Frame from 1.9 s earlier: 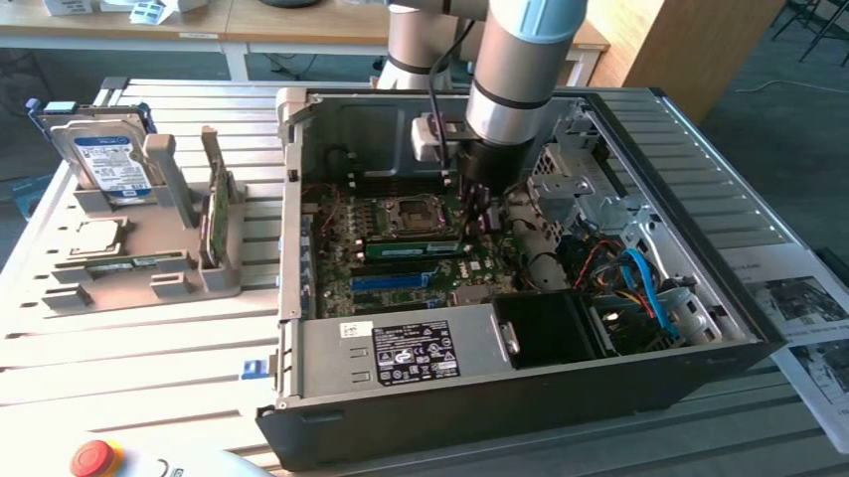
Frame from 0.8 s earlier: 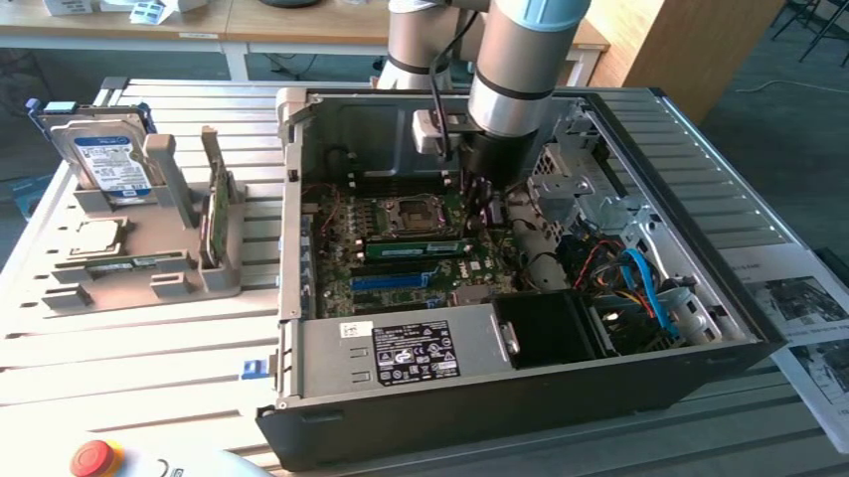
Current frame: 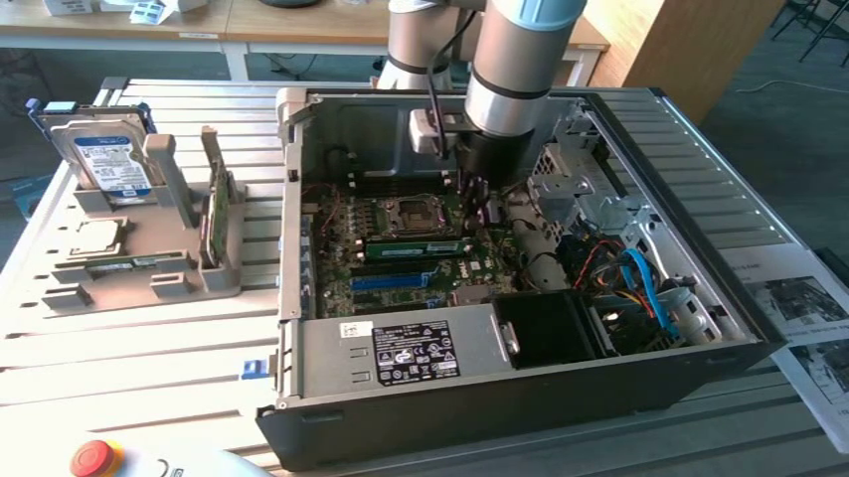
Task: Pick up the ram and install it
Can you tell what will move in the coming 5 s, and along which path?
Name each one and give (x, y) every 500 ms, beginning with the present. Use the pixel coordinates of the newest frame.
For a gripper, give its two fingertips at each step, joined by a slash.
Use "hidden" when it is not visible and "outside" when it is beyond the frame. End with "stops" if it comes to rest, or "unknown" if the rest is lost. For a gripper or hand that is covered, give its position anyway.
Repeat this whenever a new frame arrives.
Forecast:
gripper: (468, 233)/(468, 233) (461, 232)/(461, 232) (451, 232)/(451, 232) (441, 232)/(441, 232) (431, 232)/(431, 232) (420, 232)/(420, 232) (411, 231)/(411, 232) stops

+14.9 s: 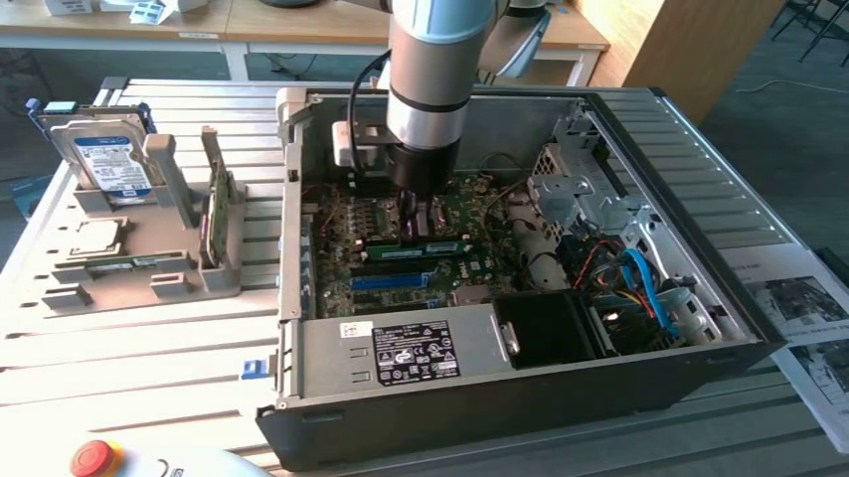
gripper: (408, 243)/(408, 244) (407, 241)/(408, 241) (407, 238)/(407, 238) (407, 234)/(407, 235) (407, 230)/(407, 230) (407, 222)/(407, 222) (407, 214)/(407, 214) (408, 205)/(408, 206) (408, 196)/(408, 196) (409, 187)/(409, 187) (409, 178)/(409, 178)

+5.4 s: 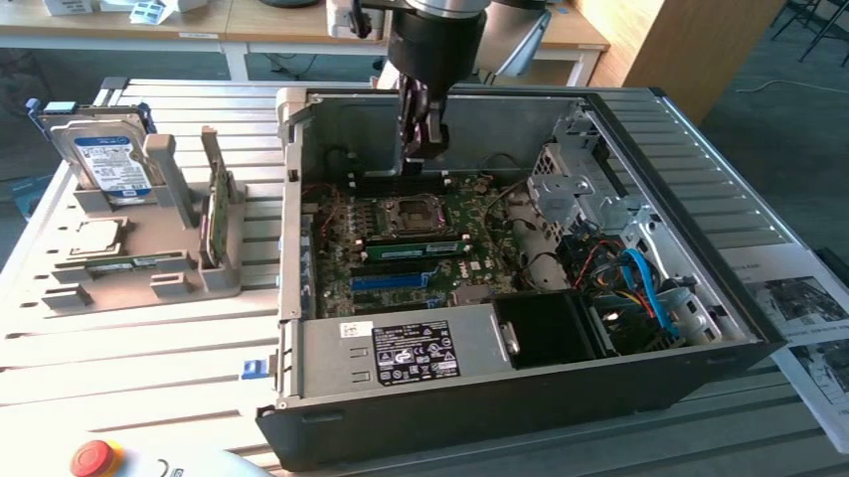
gripper: (410, 172)/(410, 172) (410, 170)/(410, 170) (411, 170)/(411, 170) (420, 170)/(421, 171) (433, 171)/(433, 171) (444, 171)/(444, 172) stops

